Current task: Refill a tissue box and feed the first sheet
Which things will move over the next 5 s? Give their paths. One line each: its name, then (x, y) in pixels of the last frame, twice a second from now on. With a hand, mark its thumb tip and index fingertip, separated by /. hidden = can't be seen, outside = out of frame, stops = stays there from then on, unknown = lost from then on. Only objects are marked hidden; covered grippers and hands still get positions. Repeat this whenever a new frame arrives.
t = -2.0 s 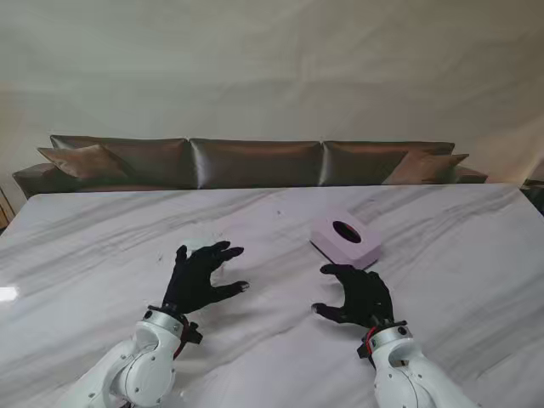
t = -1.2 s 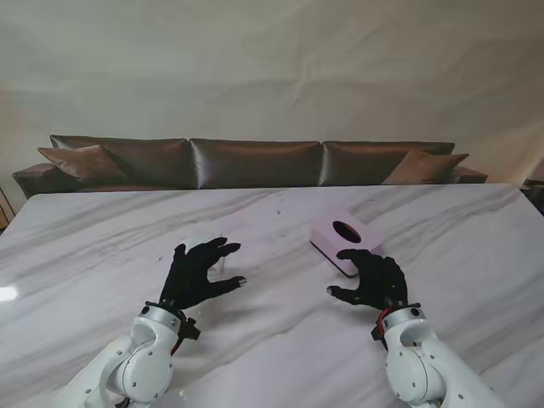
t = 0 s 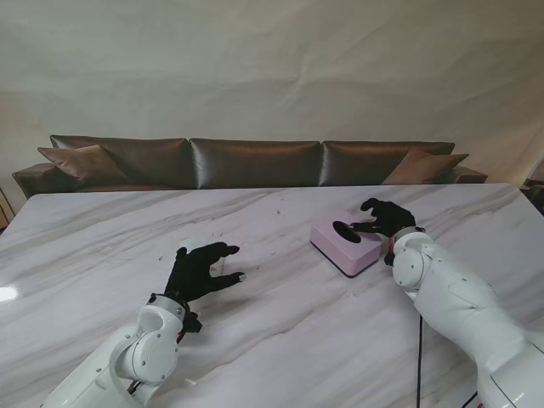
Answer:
pink tissue box cover: (346, 242) (340, 246) (320, 260) (300, 277) (290, 283) (290, 283) (290, 283) (290, 283) (289, 283) (293, 274) (301, 258)
black tissue box base: (345, 251) (339, 254) (319, 268) (300, 285) (290, 292) (290, 292) (290, 292) (290, 292) (289, 292) (293, 282) (297, 267)
left robot hand: (244, 277)/(238, 249) (240, 278)/(234, 251) (236, 281)/(229, 253) (232, 286)/(224, 258) (229, 287)/(221, 259) (229, 288)/(222, 259) (228, 293)/(221, 263) (227, 295)/(221, 265) (226, 296)/(220, 266) (230, 296)/(224, 264) (254, 289)/(247, 247)
right robot hand: (351, 226)/(362, 208) (326, 229)/(336, 212) (299, 243)/(304, 225) (280, 260)/(282, 240) (269, 268)/(268, 246) (270, 272)/(274, 250) (268, 293)/(277, 264) (267, 299)/(276, 267) (270, 308)/(275, 276) (286, 299)/(281, 265) (297, 284)/(295, 246)

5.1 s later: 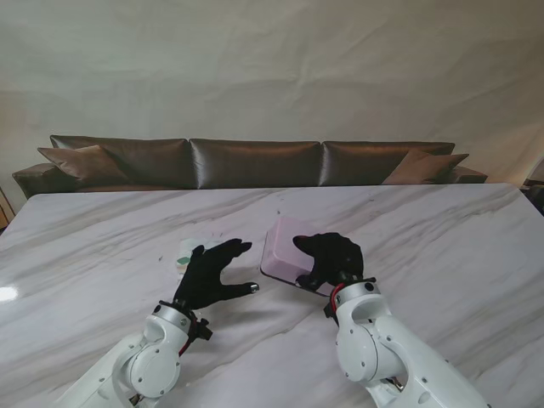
pink tissue box cover: (302, 256) (297, 253) (291, 256) (283, 262) (277, 265) (274, 265) (269, 263) (265, 261) (264, 259) (264, 257) (279, 254)
black tissue box base: (298, 264) (289, 260) (279, 261) (269, 263) (260, 264) (257, 264) (252, 261) (248, 259) (247, 259) (247, 258) (251, 264)
left robot hand: (258, 287)/(251, 245) (275, 281)/(266, 236) (279, 278)/(269, 238) (273, 277)/(264, 246) (265, 275)/(260, 251) (261, 275)/(256, 251) (258, 275)/(252, 247) (258, 276)/(249, 242) (260, 277)/(248, 241) (265, 278)/(248, 238) (271, 280)/(254, 244)
right robot hand: (298, 281)/(298, 243) (289, 279)/(300, 240) (281, 282)/(300, 244) (272, 288)/(299, 253) (261, 294)/(293, 260) (256, 293)/(289, 260) (251, 289)/(285, 256) (246, 288)/(282, 252) (244, 289)/(281, 251) (244, 290)/(281, 250) (256, 286)/(296, 246)

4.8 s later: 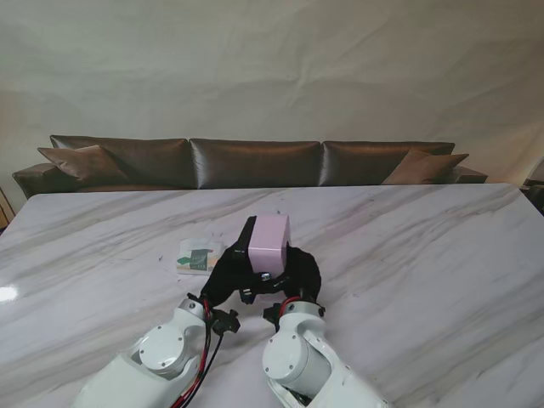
pink tissue box cover: (269, 257) (298, 248) (319, 254) (325, 258) (331, 262) (332, 263) (332, 265) (332, 266) (330, 266) (325, 261) (319, 251)
black tissue box base: (247, 260) (257, 272) (252, 273) (256, 277) (259, 281) (258, 284) (263, 302) (265, 315) (264, 327) stops
left robot hand: (269, 276)/(250, 242) (275, 286)/(263, 247) (262, 290)/(263, 247) (257, 298)/(268, 256) (253, 305)/(274, 264) (265, 313)/(274, 268) (269, 336)/(280, 285) (271, 348)/(285, 294) (274, 350)/(287, 293) (277, 321)/(281, 264) (283, 305)/(285, 252)
right robot hand: (246, 292)/(286, 247) (275, 276)/(312, 244) (297, 281)/(332, 249) (302, 285)/(338, 253) (308, 289)/(344, 258) (309, 291)/(345, 259) (309, 293)/(345, 262) (308, 294)/(345, 263) (307, 294)/(344, 262) (299, 284)/(340, 255) (290, 271)/(334, 245)

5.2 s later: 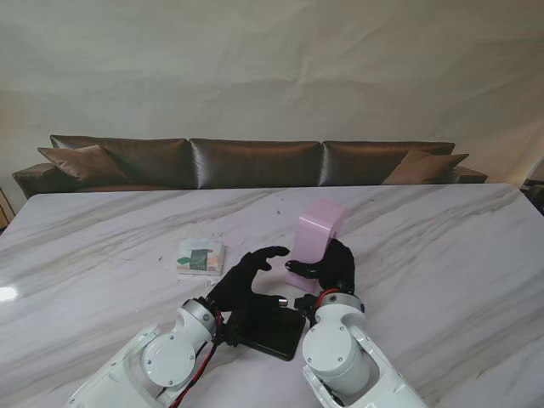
pink tissue box cover: (316, 246) (308, 247) (303, 249) (298, 252) (297, 252) (293, 254) (292, 254) (293, 250) (292, 245) (287, 239) (288, 234)
left robot hand: (286, 302)/(288, 251) (287, 298)/(286, 252) (289, 298)/(285, 254) (291, 297)/(283, 255) (293, 301)/(280, 255) (290, 299)/(276, 259) (288, 295)/(271, 260) (287, 286)/(269, 254) (286, 279)/(267, 248) (282, 272)/(263, 243) (280, 265)/(266, 234)
right robot hand: (287, 265)/(332, 241) (279, 267)/(326, 242) (273, 266)/(321, 246) (268, 266)/(317, 249) (266, 264)/(314, 250) (265, 264)/(311, 255) (271, 258)/(309, 257) (278, 256)/(307, 254) (285, 258)/(305, 249) (296, 265)/(304, 251) (312, 274)/(317, 257)

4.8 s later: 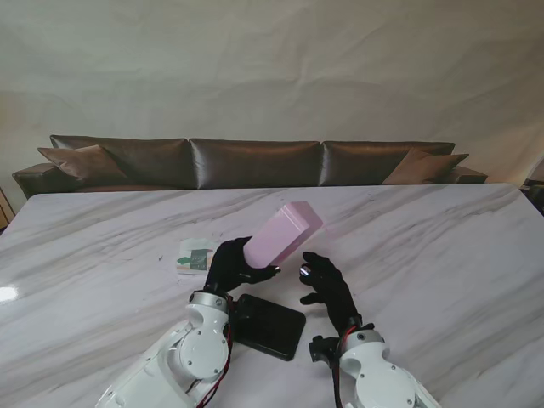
pink tissue box cover: (283, 235) (293, 233) (301, 234) (297, 242) (296, 248) (298, 252) (297, 262) stops
left robot hand: (279, 269)/(260, 240) (281, 260)/(273, 229) (284, 257)/(282, 225) (281, 266)/(281, 233) (280, 273)/(281, 238) (281, 278)/(284, 241) (283, 284)/(284, 252) (272, 281)/(271, 249) (246, 273)/(243, 231) (226, 274)/(220, 232) (223, 281)/(215, 240)
right robot hand: (303, 271)/(304, 255) (321, 277)/(330, 260) (331, 280)/(344, 263) (329, 281)/(342, 264) (327, 281)/(340, 266) (326, 281)/(338, 266) (326, 281)/(337, 266) (323, 281)/(335, 266) (319, 283)/(330, 267) (315, 284)/(327, 269) (314, 284)/(326, 271)

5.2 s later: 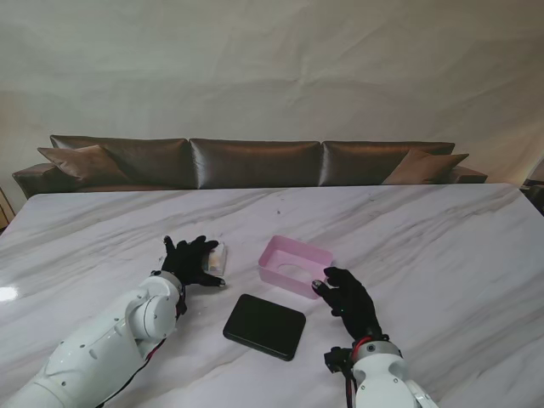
white and green tissue pack: (202, 258) (208, 261) (210, 264) (214, 258) (227, 249) (251, 257) (262, 259) (273, 263) (280, 265) (284, 263) (288, 269)
left robot hand: (224, 283)/(217, 243) (213, 279)/(217, 246) (208, 276)/(217, 249) (209, 268)/(220, 243) (222, 261)/(234, 235) (246, 269)/(258, 242) (258, 271)/(273, 245) (266, 277)/(282, 249) (273, 279)/(288, 249) (276, 269)/(290, 250) (273, 247)/(278, 234)
right robot hand: (314, 285)/(326, 271) (313, 285)/(325, 271) (314, 285)/(326, 271) (316, 283)/(327, 267) (313, 285)/(321, 258) (308, 293)/(304, 245) (292, 292)/(282, 249) (281, 282)/(275, 244) (283, 275)/(279, 248) (284, 269)/(285, 247) (293, 263)/(299, 247)

